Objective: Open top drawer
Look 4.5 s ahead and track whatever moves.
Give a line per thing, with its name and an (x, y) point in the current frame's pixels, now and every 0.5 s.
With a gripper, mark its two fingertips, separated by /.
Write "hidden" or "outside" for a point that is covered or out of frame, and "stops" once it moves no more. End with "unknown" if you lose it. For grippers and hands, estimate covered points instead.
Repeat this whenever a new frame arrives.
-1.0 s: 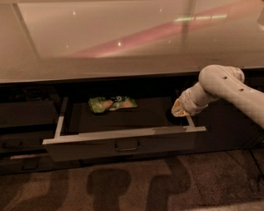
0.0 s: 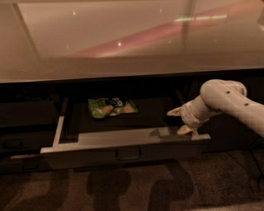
dark grey drawer: (124, 115) (125, 123) (125, 125) (125, 127) (125, 130) (126, 133) (127, 142) (128, 151) (129, 156) (129, 156)
green chip bag: (112, 105) (112, 114) (113, 115) (113, 116) (113, 119) (113, 121) (113, 129) (114, 137) (114, 141) (114, 141)
robot gripper: (167, 114)/(177, 133) (167, 109)/(186, 145) (167, 109)/(186, 148) (169, 113)/(188, 151) (173, 112)/(191, 153) (173, 115)/(192, 157) (172, 125)/(194, 170) (172, 135)/(196, 182) (172, 138)/(198, 186) (174, 131)/(198, 178)

